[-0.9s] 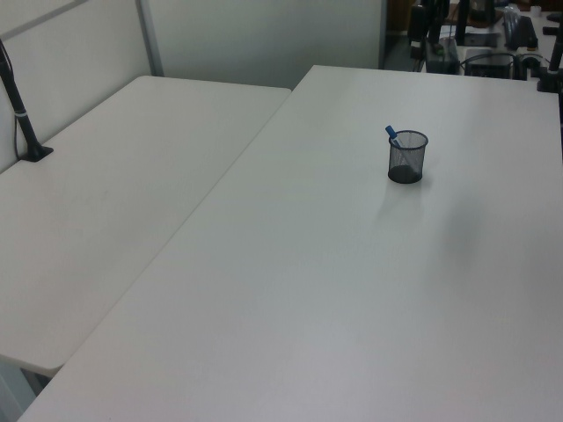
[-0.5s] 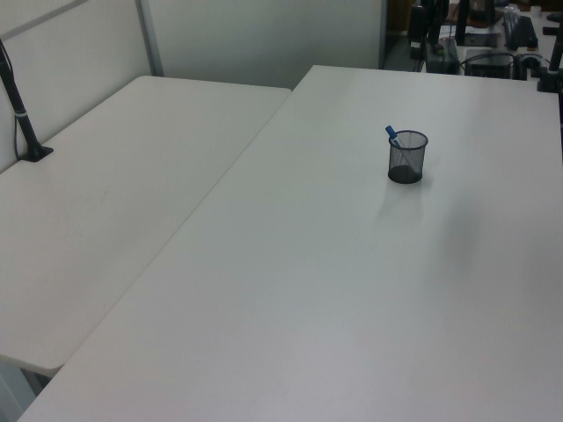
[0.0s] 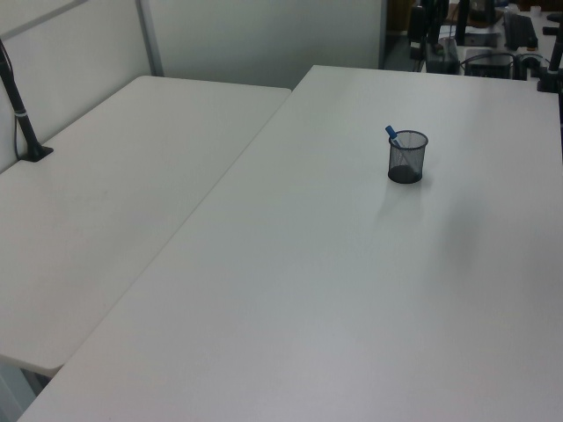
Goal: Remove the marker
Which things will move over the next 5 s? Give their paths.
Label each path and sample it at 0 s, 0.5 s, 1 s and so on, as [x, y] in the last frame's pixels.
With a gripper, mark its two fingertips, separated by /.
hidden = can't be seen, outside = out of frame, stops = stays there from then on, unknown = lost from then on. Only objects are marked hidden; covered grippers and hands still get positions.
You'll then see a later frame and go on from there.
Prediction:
blue and white marker: [402, 151] [402, 151] [402, 151] [402, 151] [402, 151] [402, 151] [402, 151] [402, 151] [402, 151] [405, 142] [417, 117]
gripper: [431, 44]/[415, 59] [431, 44]/[416, 59] [428, 44]/[419, 60] [418, 61]/[413, 82] [404, 93]/[401, 112] [395, 111]/[389, 127] [390, 121]/[384, 136] [387, 130]/[382, 140] [385, 133]/[383, 137] [386, 126]/[384, 130] [398, 92]/[396, 96]

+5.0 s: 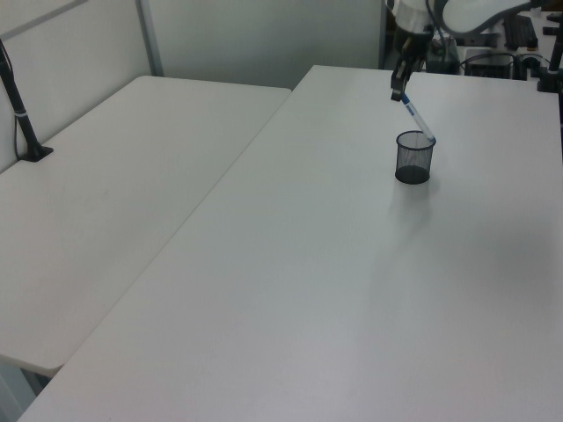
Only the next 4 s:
blue and white marker: [417, 117] [410, 118] [397, 200] [386, 217] [377, 232] stops
gripper: [398, 94]/[396, 98] [388, 95]/[385, 98] [374, 180]/[371, 184] [363, 195]/[359, 199] [361, 196]/[346, 208] [370, 156]/[345, 173] [425, 76]/[398, 92] [443, 62]/[424, 81] [444, 51]/[429, 69]

